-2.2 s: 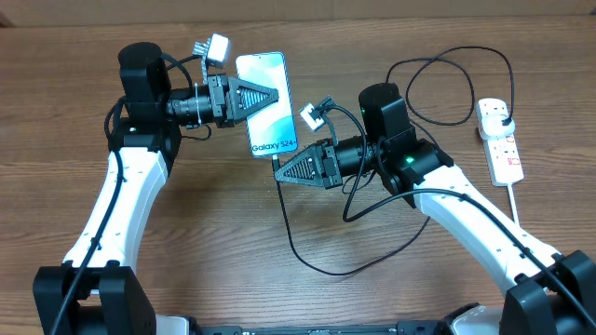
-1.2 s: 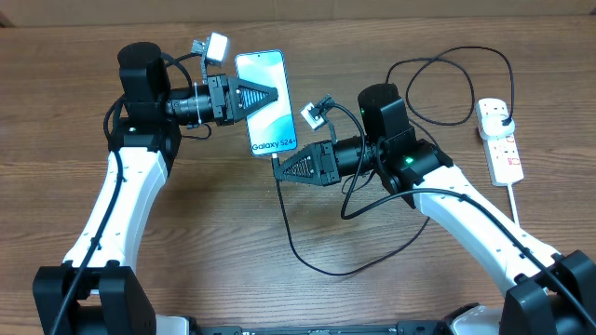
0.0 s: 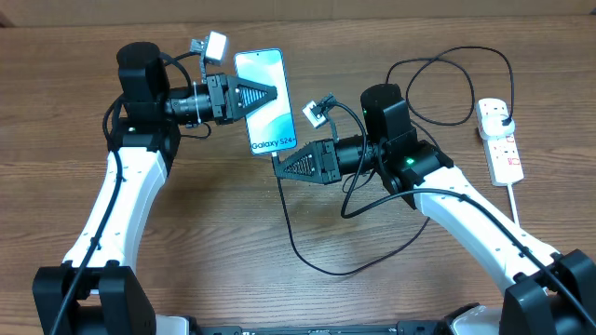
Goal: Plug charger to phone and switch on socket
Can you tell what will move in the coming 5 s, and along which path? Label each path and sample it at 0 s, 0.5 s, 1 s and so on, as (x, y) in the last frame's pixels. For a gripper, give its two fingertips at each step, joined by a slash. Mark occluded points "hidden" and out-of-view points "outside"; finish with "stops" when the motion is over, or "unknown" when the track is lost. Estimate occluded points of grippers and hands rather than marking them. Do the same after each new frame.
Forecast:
Galaxy smartphone: (265, 100) (263, 98) (261, 95) (261, 95) (261, 95) (253, 93) (241, 103) (239, 106) stops
black charger cable plug: (276, 160) (273, 158) (272, 156) (273, 155) (277, 157) (307, 169) (372, 171) (383, 175) (375, 182) stops
robot's left gripper: (275, 93)/(275, 93) (274, 90)/(274, 90) (272, 88)/(272, 87) (271, 87)/(271, 87) (271, 88)/(271, 88) (254, 80)/(254, 80) (245, 94)/(246, 94) stops
robot's right gripper: (279, 169)/(279, 169) (278, 165)/(278, 165) (276, 161)/(276, 161) (277, 160)/(277, 160) (279, 162)/(279, 162) (305, 190)/(305, 190) (383, 212)/(383, 212) (387, 207)/(387, 207) (380, 219)/(393, 218) (376, 224)/(387, 222) (376, 225)/(385, 224)

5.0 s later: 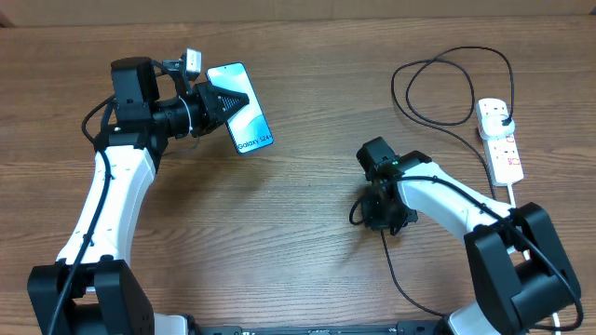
Galaxy smartphone: (239, 108) (240, 110) (243, 94) (270, 88) (289, 99) (293, 104) (297, 104) (299, 106) (298, 109) (297, 111) (300, 116)
black charger cable plug: (373, 186) (371, 187) (346, 193) (313, 185) (300, 172) (300, 168) (301, 167) (301, 168) (300, 169) (299, 170) (299, 176)
robot's left gripper: (245, 98)/(245, 98) (246, 102)/(246, 102) (250, 84)/(250, 84) (287, 78)/(287, 78) (299, 91)/(299, 91) (300, 96)/(300, 96) (309, 97)/(309, 97) (309, 98)/(309, 98) (309, 103)/(309, 103) stops
robot's right gripper: (376, 225)/(385, 224) (376, 225)/(380, 224) (353, 224)/(353, 224) (307, 198)/(307, 198) (301, 186)/(301, 186) (301, 183)/(301, 183) (301, 182)/(301, 182) (301, 182)/(301, 182) (301, 183)/(301, 183) (300, 181)/(300, 181) (312, 166)/(312, 166)

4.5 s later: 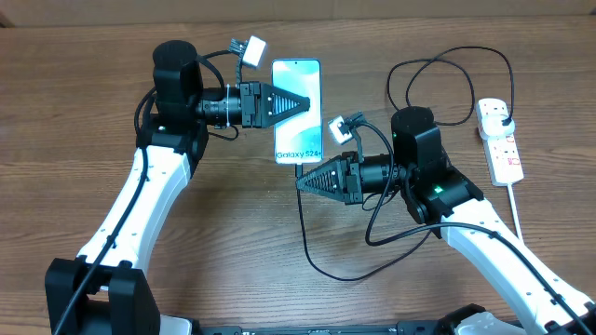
Galaxy smartphone: (297, 111) (300, 116) (302, 122) (314, 127) (327, 135) (338, 151) (310, 178) (301, 179) (292, 180) (294, 176) (294, 175)
black charger cable plug: (299, 170) (299, 176) (300, 182) (309, 186) (320, 191) (329, 198) (308, 220) (303, 220) (297, 221) (304, 215) (305, 214)
robot's left gripper: (308, 104)/(308, 104) (306, 103)/(306, 103) (312, 116)/(312, 116) (333, 124)/(333, 124) (313, 107)/(319, 113) (221, 88)/(226, 78) (200, 83)/(211, 68) (171, 78)/(191, 56) (162, 78)/(184, 54) stops
robot's right gripper: (300, 181)/(300, 181) (312, 166)/(312, 166) (318, 156)/(323, 147) (316, 162)/(316, 159) (316, 159)/(316, 159) (331, 176)/(331, 176) (307, 199)/(307, 199) (289, 203)/(298, 203) (280, 189)/(304, 191) (282, 181)/(311, 183) (281, 180)/(312, 182)

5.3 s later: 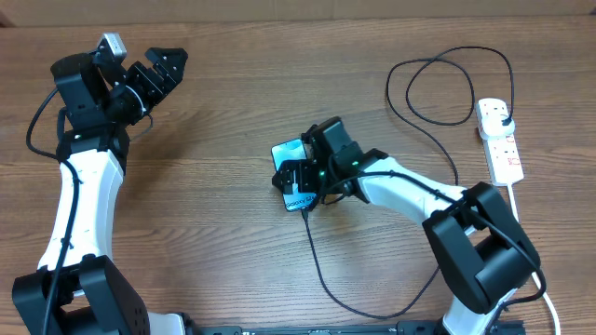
robot's right gripper: (277, 184)/(312, 183) (278, 183)/(315, 181) (281, 183)/(318, 181) (281, 183)/(319, 180) (282, 183)/(320, 180) (301, 169)/(341, 167) (362, 129)/(404, 137) (431, 118)/(470, 139) (469, 124)/(510, 149) (503, 128)/(544, 156) (552, 118)/(592, 151)

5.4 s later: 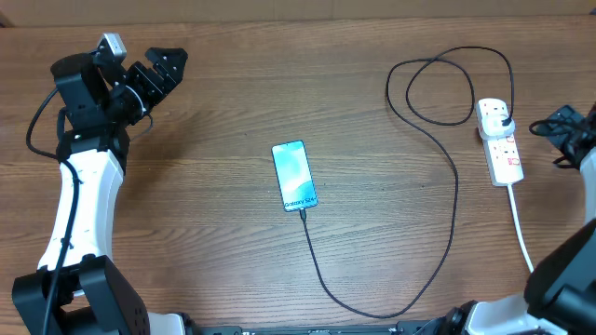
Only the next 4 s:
robot's right gripper: (552, 129)/(589, 162) (528, 138)/(562, 169) (527, 128)/(561, 158) (523, 132)/(556, 161) (515, 139)/(547, 167) (511, 139)/(542, 167) (511, 139)/(541, 168) (509, 141)/(539, 170) (507, 143)/(537, 173)

